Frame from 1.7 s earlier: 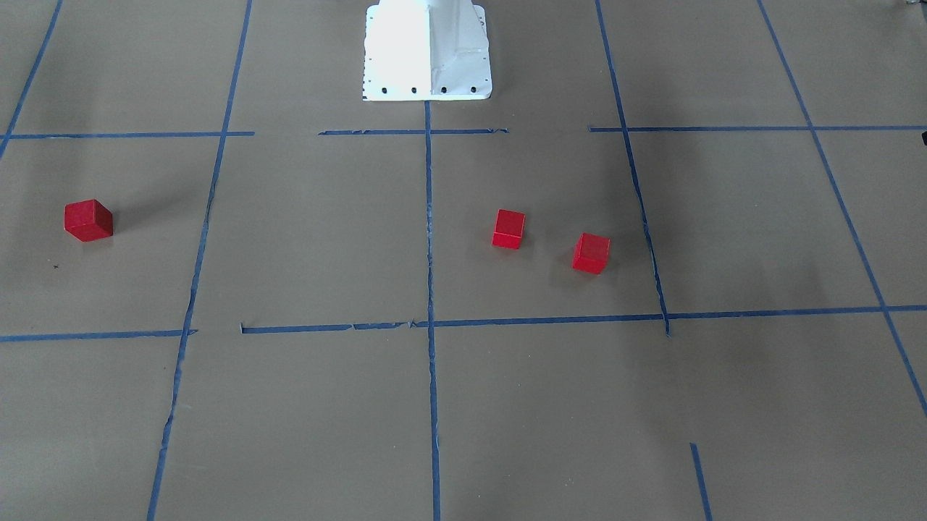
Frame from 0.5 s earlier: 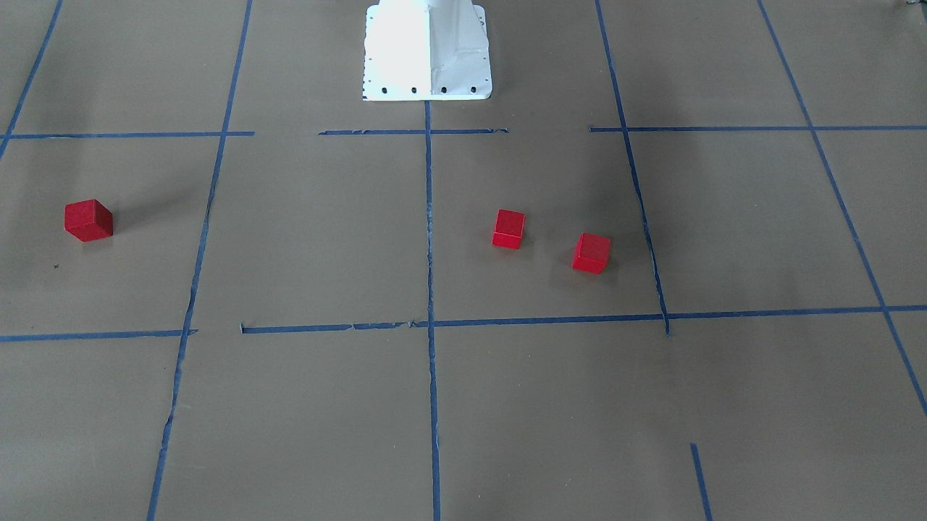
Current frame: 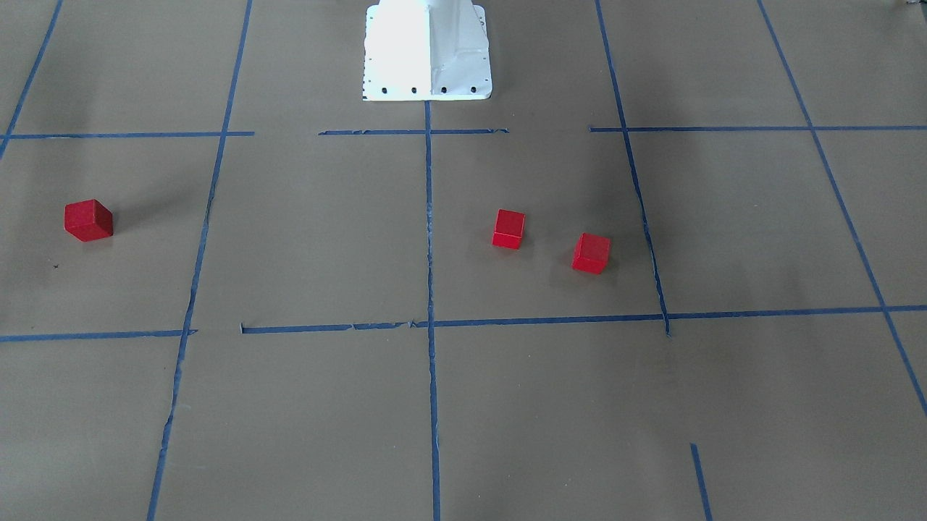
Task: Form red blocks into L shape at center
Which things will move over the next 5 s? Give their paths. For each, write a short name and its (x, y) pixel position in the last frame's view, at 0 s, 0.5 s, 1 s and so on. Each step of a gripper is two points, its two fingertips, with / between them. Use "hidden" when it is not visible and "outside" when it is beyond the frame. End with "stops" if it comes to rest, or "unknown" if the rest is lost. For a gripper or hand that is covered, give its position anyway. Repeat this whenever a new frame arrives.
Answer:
red cube block: (88, 220) (88, 220) (88, 220) (88, 220) (88, 220) (97, 217) (125, 209) (198, 198) (310, 193) (399, 191) (428, 195)
robot's right gripper: outside (30, 167)/outside (84, 186)/(27, 201) (111, 197)/(57, 210) (109, 206)/(53, 218) (107, 219)/(54, 229) (116, 215)/(84, 223) (210, 199)/(180, 207) (351, 183)/(322, 189) (426, 203)/(397, 204) (442, 206)/(414, 206)

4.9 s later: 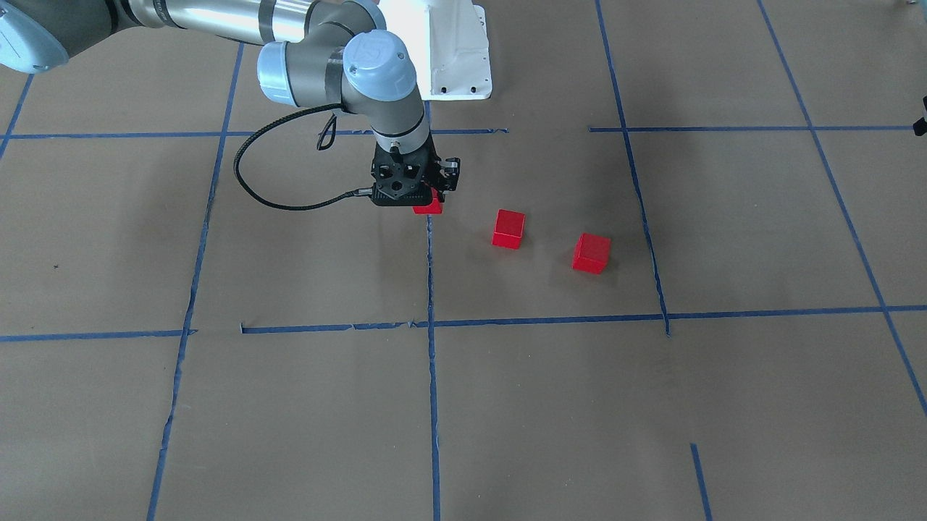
robot's left gripper: outside/(922, 129) outside/(921, 128) outside/(921, 128) outside/(921, 128) outside/(922, 130) (926, 169)/(868, 157) (743, 193)/(691, 173) (577, 194)/(528, 178) (546, 213)/(498, 199) (543, 227)/(495, 215) (533, 237)/(487, 223)
robot's right gripper: (441, 206)/(412, 206) (443, 207)/(414, 207) (443, 207)/(415, 207) (447, 206)/(411, 206) (454, 196)/(405, 197) (398, 157)/(346, 158) (324, 147)/(270, 149) (292, 143)/(238, 145) stops

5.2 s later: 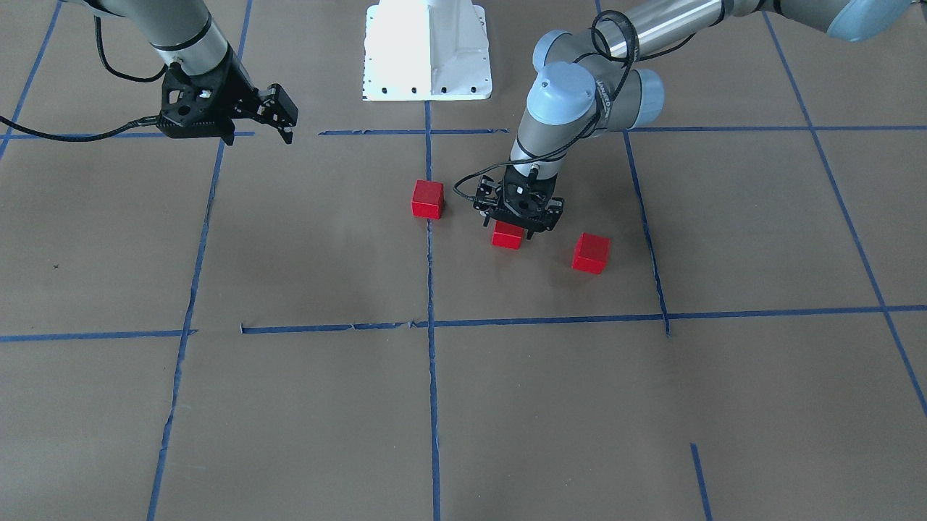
red cube block: (508, 229) (476, 239) (450, 243) (436, 236) (431, 231) (431, 229) (430, 226) (429, 224) stops
robot's left gripper: (530, 237)/(487, 224) (498, 238)/(470, 231) (460, 253)/(431, 247) (447, 242)/(419, 239) (443, 235)/(415, 234) (443, 233)/(415, 232) (443, 231)/(415, 231) (442, 230)/(414, 230) (441, 226)/(413, 225) (450, 222)/(411, 222) (454, 214)/(405, 212)

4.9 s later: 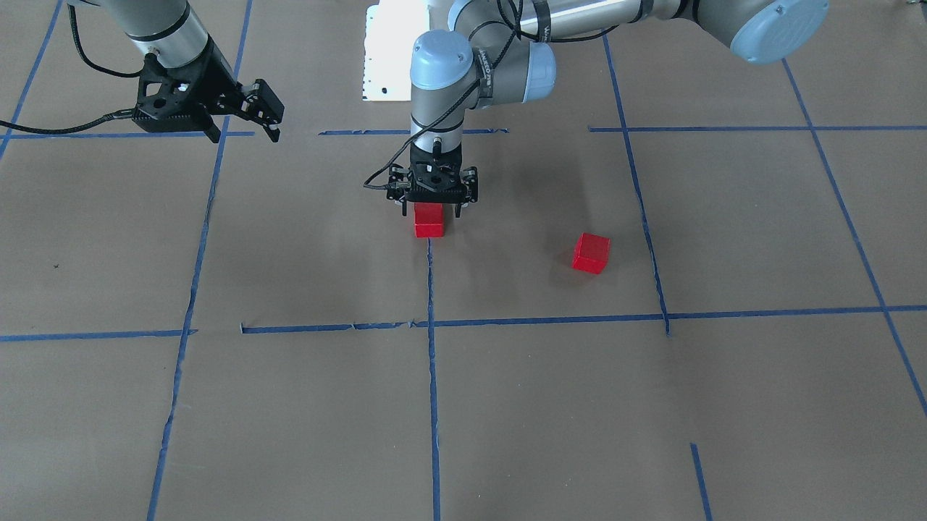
red cube block: (591, 253) (591, 253) (591, 253) (591, 253) (591, 253) (591, 253) (588, 251) (583, 246) (578, 242) (555, 229) (531, 215)
robot's left gripper: (455, 216)/(407, 215) (458, 202)/(407, 199) (523, 220)/(470, 212) (608, 244)/(556, 231) (627, 256)/(576, 245) (629, 261)/(578, 251) (620, 258)/(571, 249) (604, 259)/(571, 252) (594, 245)/(564, 244) (578, 210)/(555, 227) (533, 197)/(525, 221)
robot's right gripper: (275, 140)/(221, 141) (274, 141)/(219, 141) (266, 142)/(211, 142) (264, 141)/(209, 141) (265, 140)/(210, 140) (266, 140)/(211, 140) (267, 139)/(212, 140) (266, 139)/(211, 139) (265, 135)/(210, 136) (259, 135)/(204, 134) (255, 137)/(199, 136)

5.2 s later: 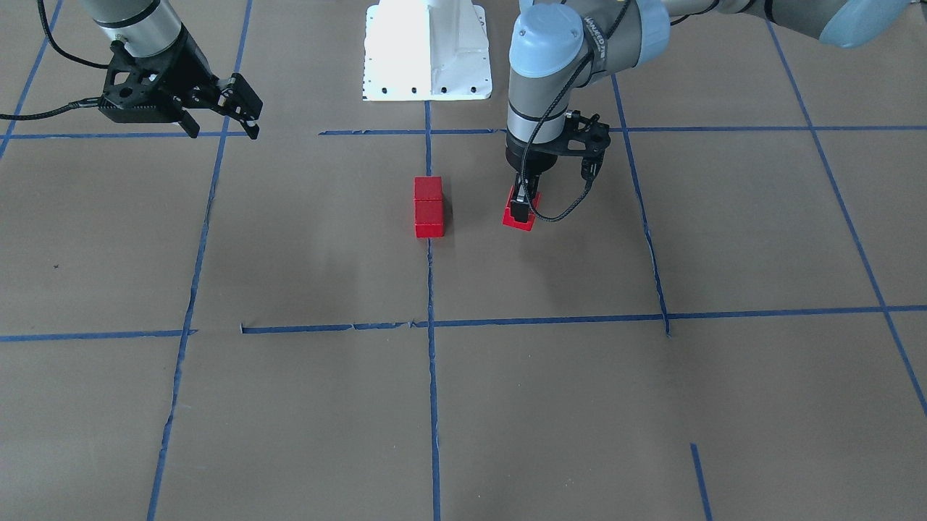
red cube block: (521, 210) (499, 212) (476, 215) (465, 214) (462, 213) stops
robot's left gripper: (514, 200)/(512, 225) (486, 206)/(490, 230) (473, 207)/(479, 231) (464, 199)/(468, 223) (462, 198)/(466, 222) (460, 200)/(464, 224) (460, 201)/(464, 227) (456, 191)/(462, 232) (462, 181)/(467, 226) (530, 166)/(520, 211) (652, 175)/(628, 213)
robot's right gripper: (253, 137)/(198, 136) (252, 137)/(197, 136) (253, 138)/(198, 135) (254, 138)/(200, 135) (255, 138)/(200, 135) (254, 139)/(200, 136) (254, 139)/(200, 136) (255, 138)/(201, 135) (251, 139)/(197, 136) (196, 160)/(142, 152) (82, 202)/(23, 196)

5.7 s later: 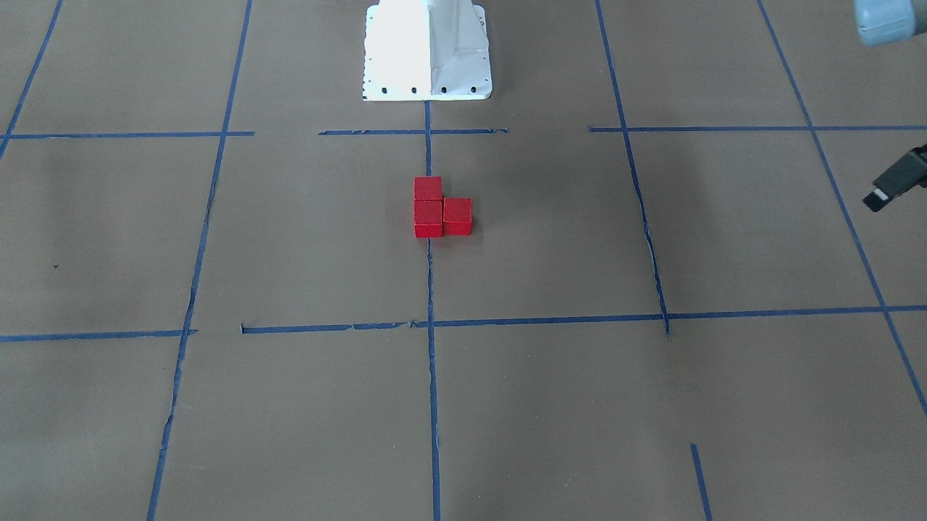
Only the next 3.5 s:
robot's left gripper: (904, 183)/(860, 207) outside outside outside outside outside stops

